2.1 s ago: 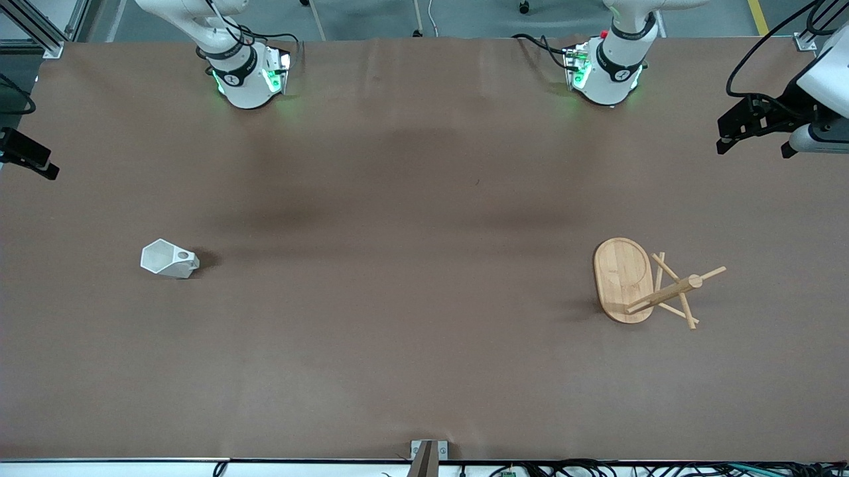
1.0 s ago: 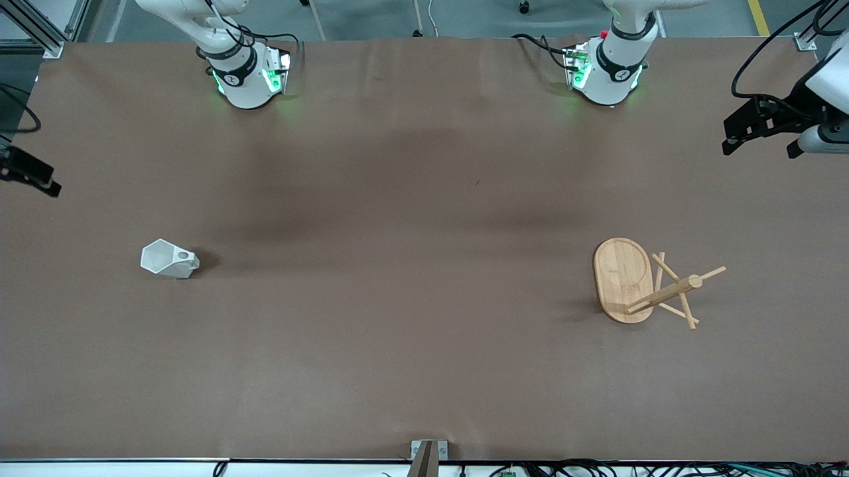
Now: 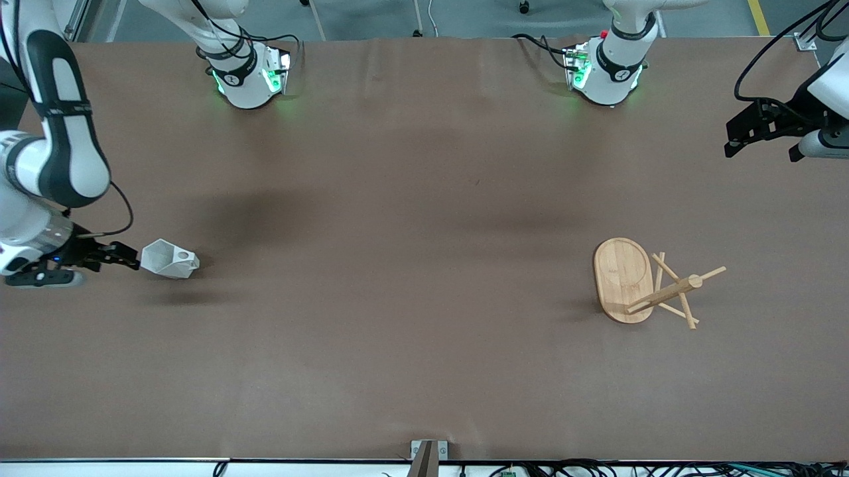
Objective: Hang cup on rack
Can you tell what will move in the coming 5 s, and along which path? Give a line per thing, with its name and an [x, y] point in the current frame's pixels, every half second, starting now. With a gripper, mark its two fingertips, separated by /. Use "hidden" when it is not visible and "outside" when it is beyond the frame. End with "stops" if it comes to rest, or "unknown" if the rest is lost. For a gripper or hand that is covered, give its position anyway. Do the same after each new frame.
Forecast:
white faceted cup: [168, 258] [168, 258] [168, 258] [177, 257] [189, 256] [243, 251] [316, 230] [374, 203] [406, 180] [425, 159] [434, 149]
robot's left gripper: [729, 153]/[788, 157] [730, 153]/[789, 157] [730, 153]/[789, 157] [731, 153]/[790, 157] [731, 153]/[791, 157] [729, 153]/[788, 158] [672, 153]/[722, 165] [581, 127]/[629, 153] [503, 112]/[540, 151] [467, 109]/[493, 149] [451, 116]/[474, 154]
robot's right gripper: [99, 267]/[135, 266] [124, 261]/[155, 258] [144, 260]/[158, 259] [147, 264]/[149, 264] [165, 260]/[167, 260] [224, 258]/[225, 258] [301, 237]/[302, 236] [363, 207]/[364, 206] [392, 190]/[393, 189] [408, 170]/[409, 170] [420, 158]/[421, 158]

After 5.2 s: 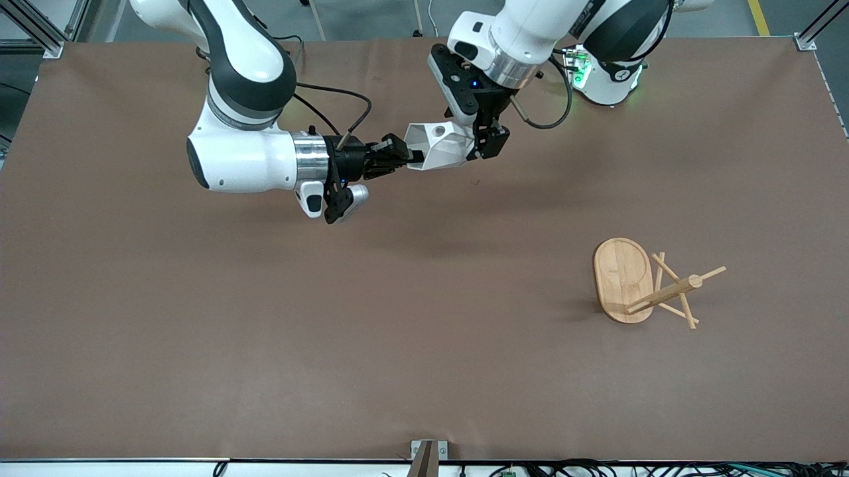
white faceted cup: [438, 146] [442, 143] [442, 143] [441, 144] [446, 153] [467, 180] [513, 213] [547, 229] [572, 234] [597, 240] [611, 244]
robot's left gripper: [449, 117]/[470, 157] [452, 127]/[470, 167] [450, 132]/[464, 163] [449, 133]/[463, 163] [452, 136]/[467, 167] [474, 161]/[494, 190] [507, 190]/[535, 212] [537, 208]/[569, 222] [571, 214]/[603, 225] [585, 214]/[615, 225] [601, 217]/[629, 230]
robot's right gripper: [423, 156]/[424, 155] [427, 153]/[428, 152] [427, 155]/[428, 154] [426, 154]/[435, 147] [381, 187]/[404, 172] [273, 240]/[301, 232] [135, 250]/[177, 248] [46, 228]/[93, 230] [24, 191]/[76, 194] [21, 183]/[76, 186] [27, 180]/[83, 183]

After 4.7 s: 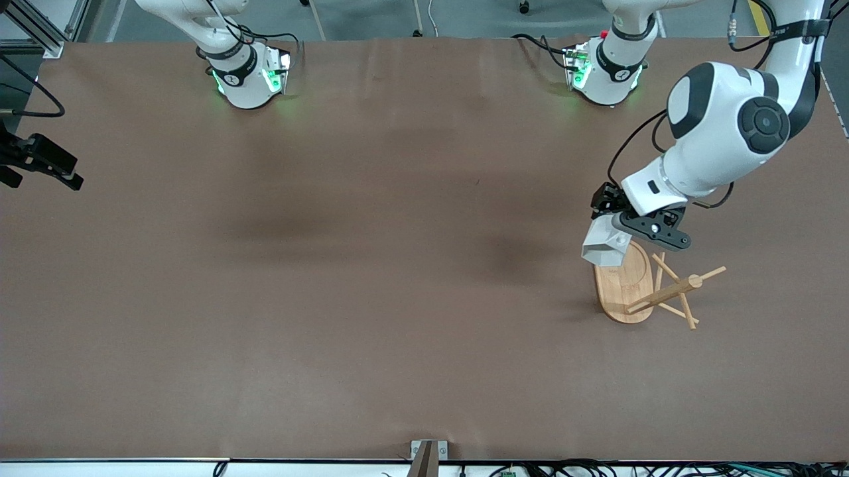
white faceted cup: [605, 241] [613, 245] [621, 249] [627, 256] [632, 263] [643, 268] [646, 273] [650, 283] stops
robot's left gripper: [595, 216]/[625, 228] [602, 218]/[630, 232] [615, 222]/[642, 237] [619, 230]/[647, 245] [623, 236]/[651, 252] [636, 240]/[663, 256] [639, 246]/[666, 262] [644, 247]/[684, 266] [653, 222]/[698, 235] [686, 189]/[742, 196] [706, 167]/[763, 170]

